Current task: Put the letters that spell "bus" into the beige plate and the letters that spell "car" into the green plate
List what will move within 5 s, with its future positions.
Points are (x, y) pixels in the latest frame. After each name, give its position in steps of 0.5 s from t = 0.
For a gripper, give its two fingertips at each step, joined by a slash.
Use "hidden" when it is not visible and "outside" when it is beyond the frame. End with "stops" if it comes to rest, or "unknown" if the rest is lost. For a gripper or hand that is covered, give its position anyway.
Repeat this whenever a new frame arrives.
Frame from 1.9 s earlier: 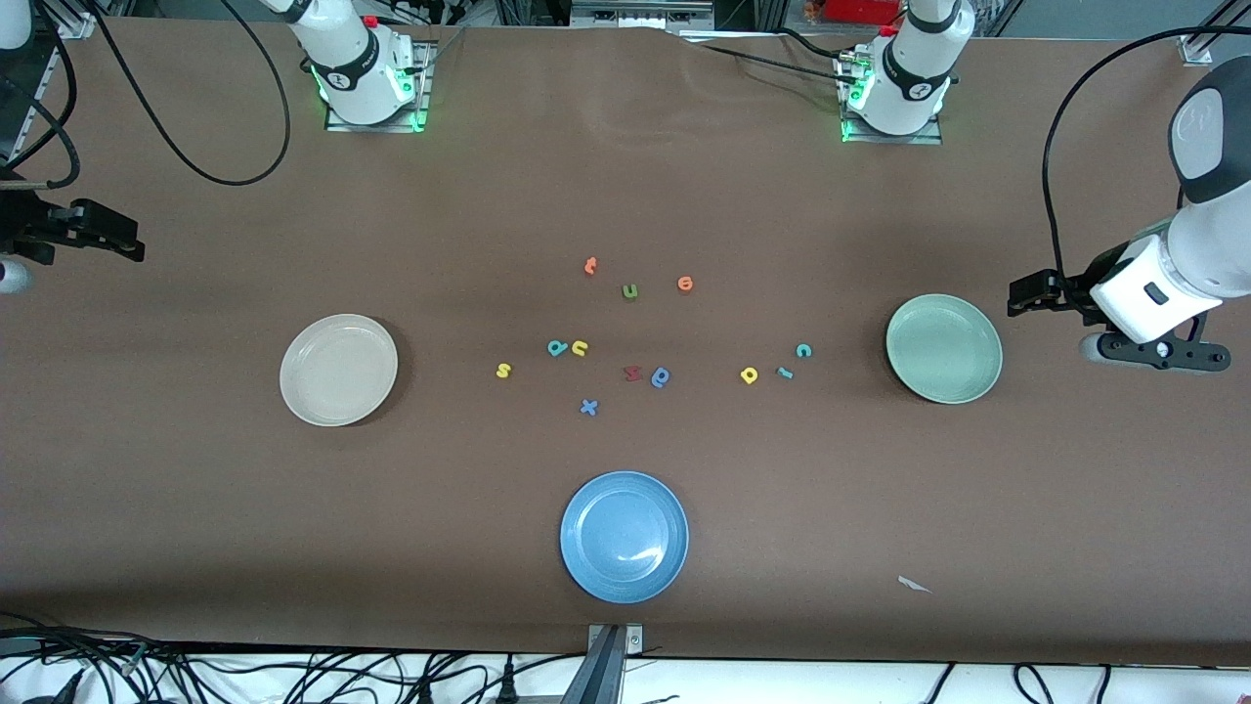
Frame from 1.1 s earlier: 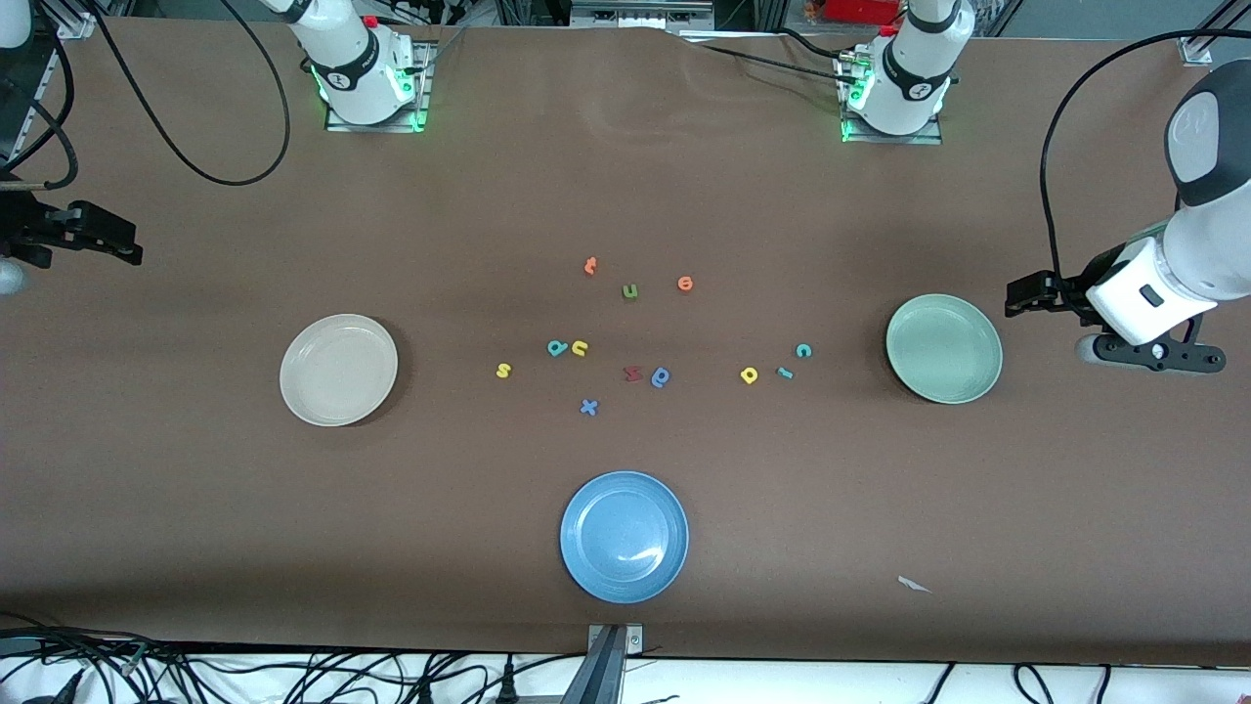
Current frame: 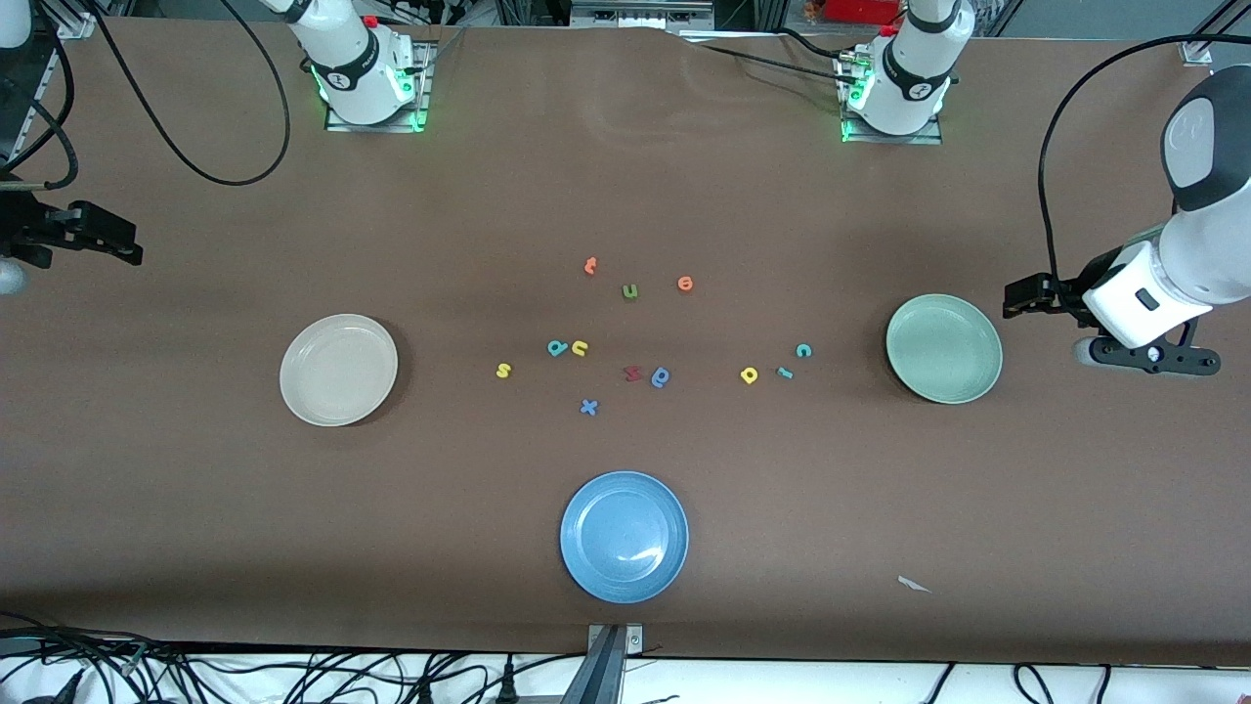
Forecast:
robot's left gripper: (1007, 310)/(1076, 319) (1006, 310)/(1075, 319) (1005, 311)/(1073, 320) (1002, 311)/(1071, 320) (1002, 311)/(1070, 320) (1001, 312)/(1070, 320) (1001, 312)/(1069, 321) (1000, 313)/(1068, 322) (995, 315)/(1062, 324) (979, 318)/(1045, 325) (877, 334)/(939, 334)

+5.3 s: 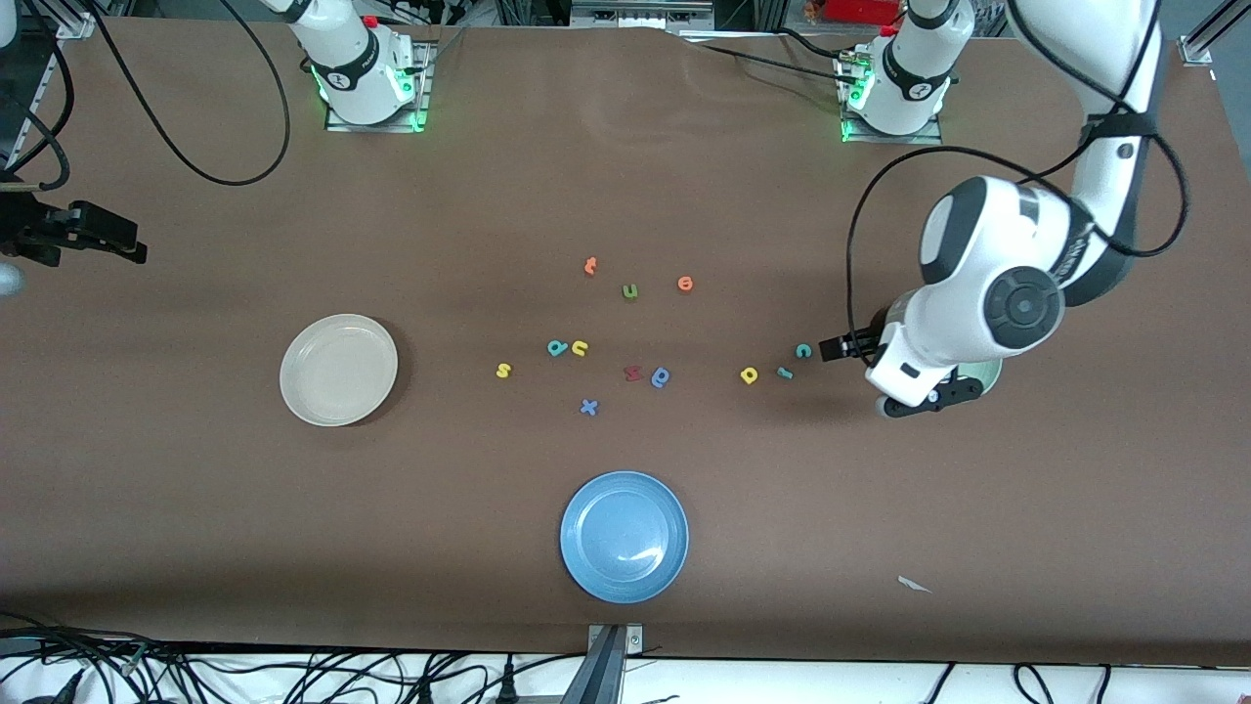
yellow letter a: (749, 374) (749, 374) (749, 374) (749, 374) hidden hidden (749, 375) (787, 366) (900, 341) (937, 333) (918, 331)
robot's left gripper: (829, 349)/(885, 336) (771, 368)/(816, 342) (748, 389)/(783, 359) (737, 385)/(763, 361) (738, 387)/(761, 365) (742, 388)/(752, 377) (742, 388)/(752, 378) (779, 375)/(791, 366) (898, 353)/(913, 346) (936, 346)/(950, 341) (910, 338)/(925, 334)
robot's right gripper: (63, 259)/(141, 256) (66, 257)/(144, 254) (84, 256)/(161, 252) (116, 308)/(187, 302) (227, 348)/(293, 343) (342, 354)/(404, 355) (413, 375)/(471, 379) (451, 385)/(504, 391) (468, 377)/(518, 383) (479, 370)/(528, 375) (483, 371)/(526, 375)

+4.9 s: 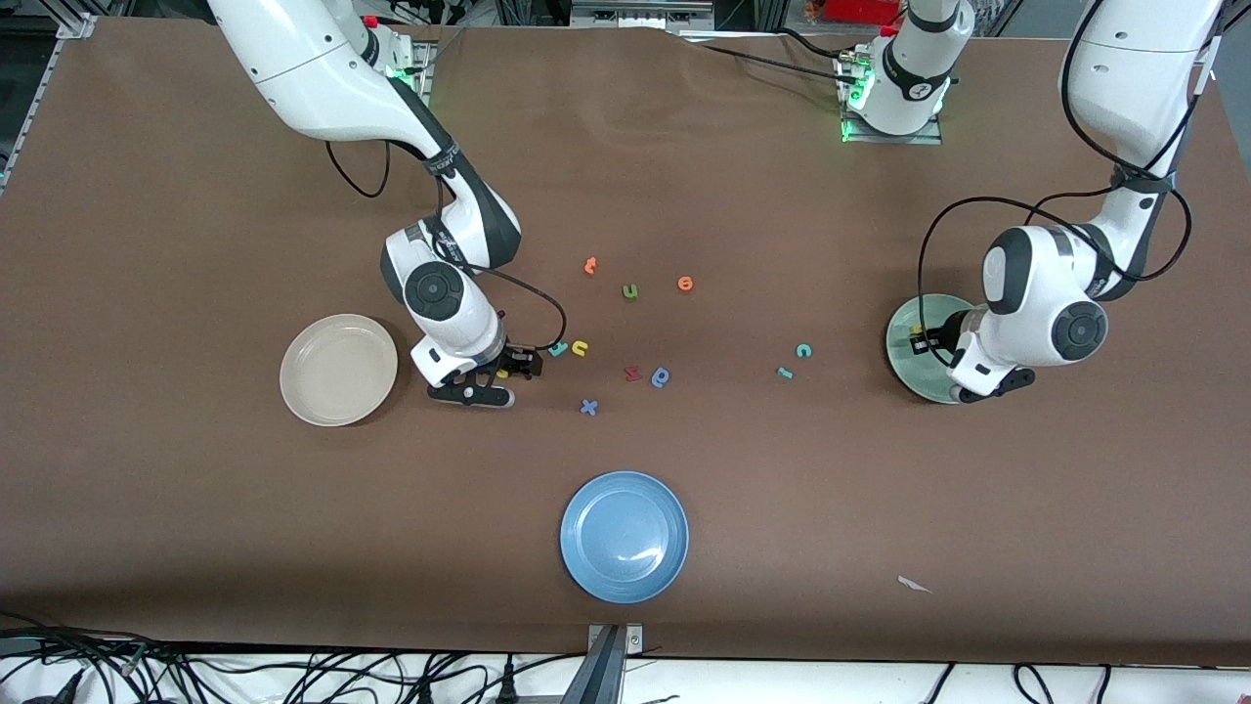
yellow letter s: (502, 372) (502, 372) (502, 372) (469, 370) (376, 358) (317, 343) stops
teal letter c: (803, 350) (803, 350) (803, 350) (803, 350) hidden hidden hidden hidden hidden hidden (958, 342)
robot's left gripper: (913, 339)/(926, 335) (904, 348)/(939, 338) (848, 352)/(894, 341) (795, 345)/(839, 339) (792, 351)/(826, 345) (796, 351)/(819, 346) (797, 352)/(814, 348) (799, 354)/(812, 351) (848, 345)/(863, 342) (962, 335)/(978, 334) (953, 340)/(969, 339)
robot's right gripper: (482, 371)/(527, 375) (487, 373)/(521, 376) (500, 376)/(512, 377) (480, 377)/(492, 377) (364, 356)/(377, 355) (309, 346)/(327, 342) (303, 348)/(346, 340) (385, 342)/(427, 336) (452, 332)/(493, 331) (503, 331)/(543, 334) (529, 338)/(567, 342)

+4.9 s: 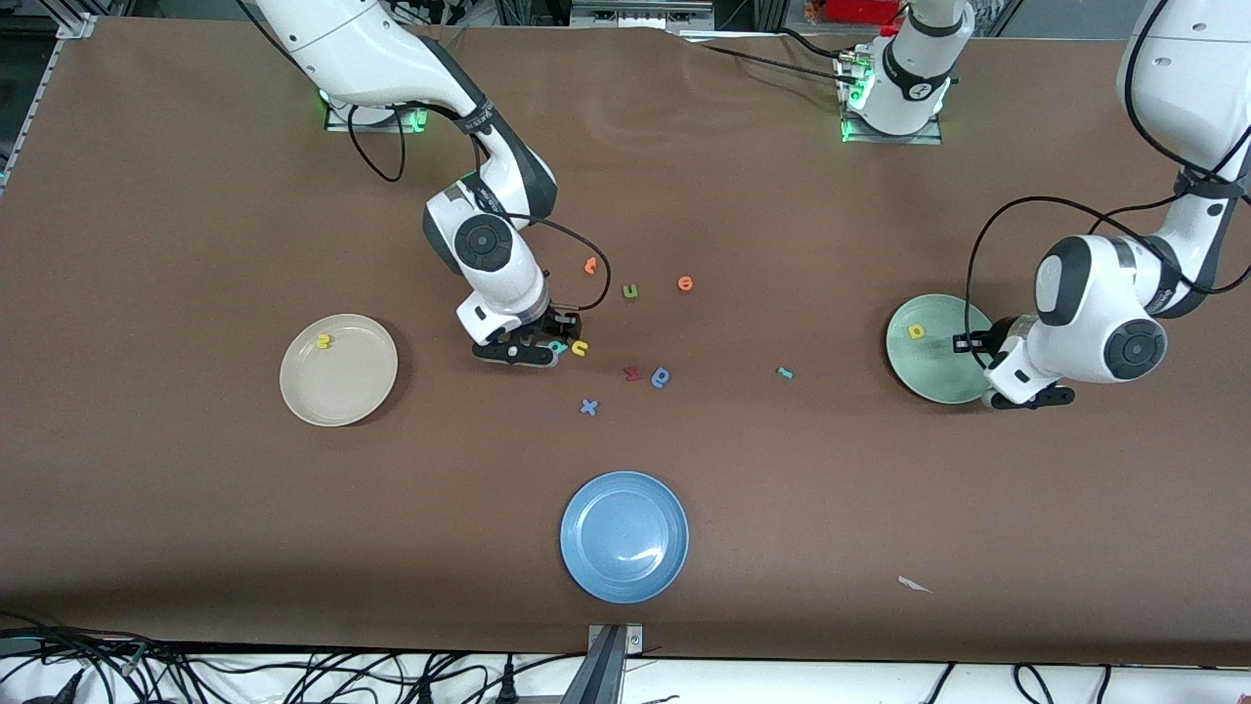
robot's left gripper: (956, 340)/(970, 339) (944, 346)/(981, 343) (888, 370)/(935, 348) (814, 399)/(842, 358) (794, 401)/(810, 359) (783, 396)/(796, 360) (774, 391)/(787, 357) (776, 385)/(781, 372) (779, 382)/(781, 377) (845, 376)/(849, 372) (936, 346)/(941, 343)
robot's right gripper: (527, 337)/(566, 341) (531, 346)/(570, 350) (527, 352)/(565, 356) (525, 352)/(563, 356) (526, 352)/(562, 356) (532, 351)/(561, 355) (539, 348)/(565, 352) (547, 348)/(563, 351) (548, 348)/(562, 350) (494, 349)/(509, 350) (396, 349)/(412, 347)

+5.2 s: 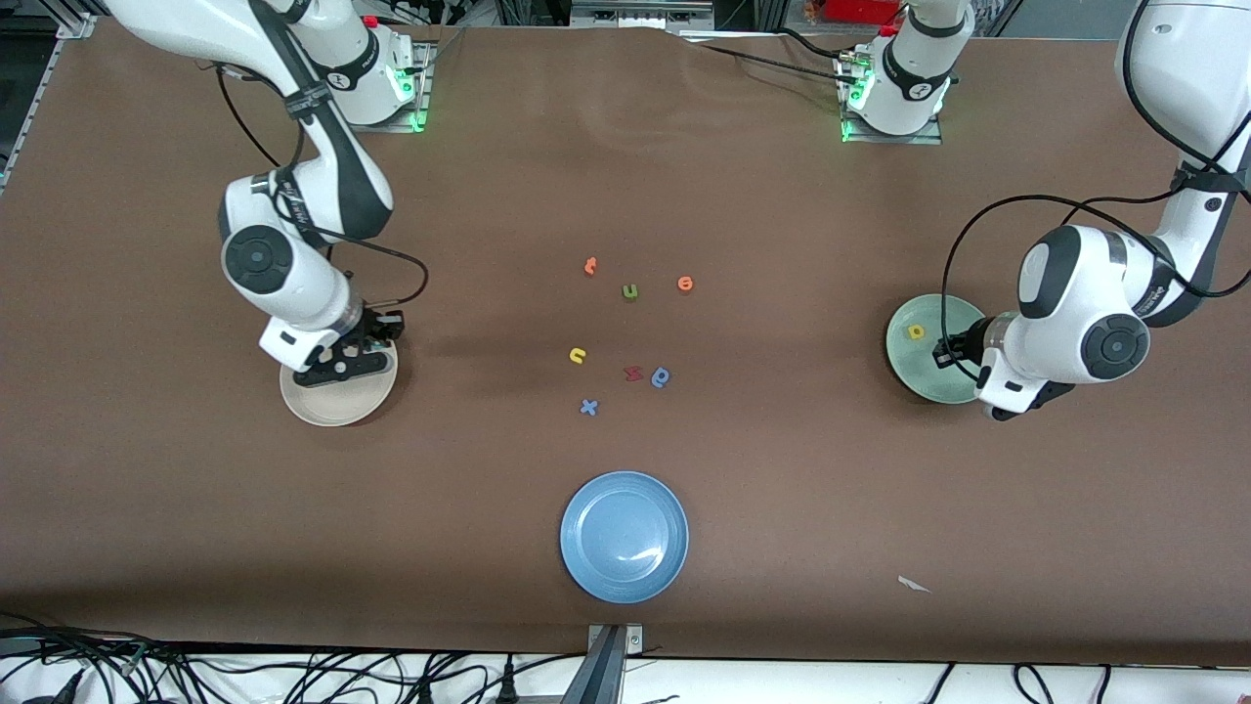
robot's left gripper: (942, 343)/(947, 341) (935, 353)/(941, 351) (931, 372)/(967, 356) (956, 371)/(1010, 354) (1028, 327)/(1097, 315) (1059, 324)/(1135, 314) (1058, 323)/(1134, 316) (1052, 333)/(1127, 331) (1056, 325)/(1135, 328) (1083, 301)/(1167, 303) (1046, 316)/(1124, 321)
robot's right gripper: (368, 347)/(384, 343) (320, 347)/(347, 339) (317, 347)/(364, 336) (417, 336)/(464, 333) (493, 344)/(539, 347) (535, 359)/(578, 368) (553, 362)/(594, 370) (556, 356)/(596, 365) (555, 354)/(593, 363) (560, 355)/(590, 362) (566, 358)/(582, 361)

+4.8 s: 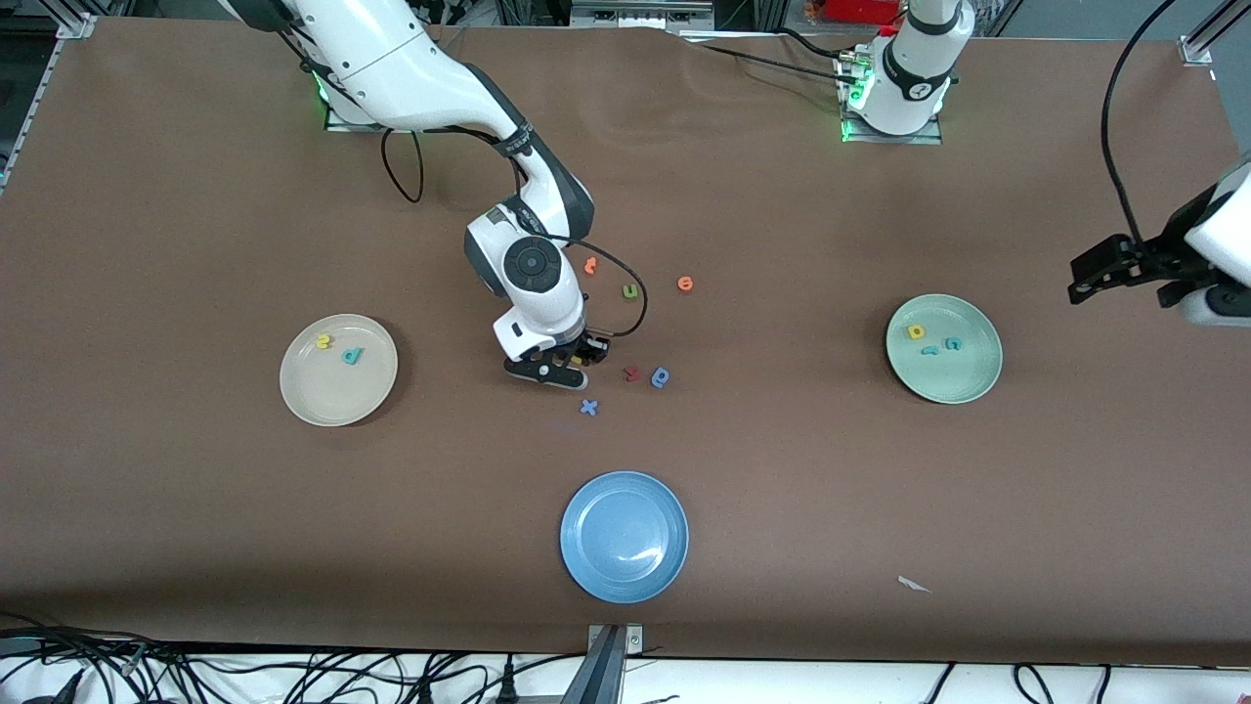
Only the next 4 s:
yellow letter u: (577, 358) (577, 358) hidden hidden (364, 338) stops
robot's left gripper: (1073, 296)/(1155, 300) (1032, 333)/(1108, 339) (1050, 331)/(1128, 335) (1046, 330)/(1125, 335) (1029, 328)/(1108, 335) (1016, 335)/(1092, 342) (999, 334)/(1077, 345) stops
robot's right gripper: (563, 357)/(586, 362) (567, 358)/(581, 361) (519, 372)/(533, 374) (415, 361)/(431, 361) (337, 335)/(355, 332) (311, 335)/(365, 326) (288, 347)/(348, 337) (239, 319)/(306, 311) (165, 269)/(241, 260)

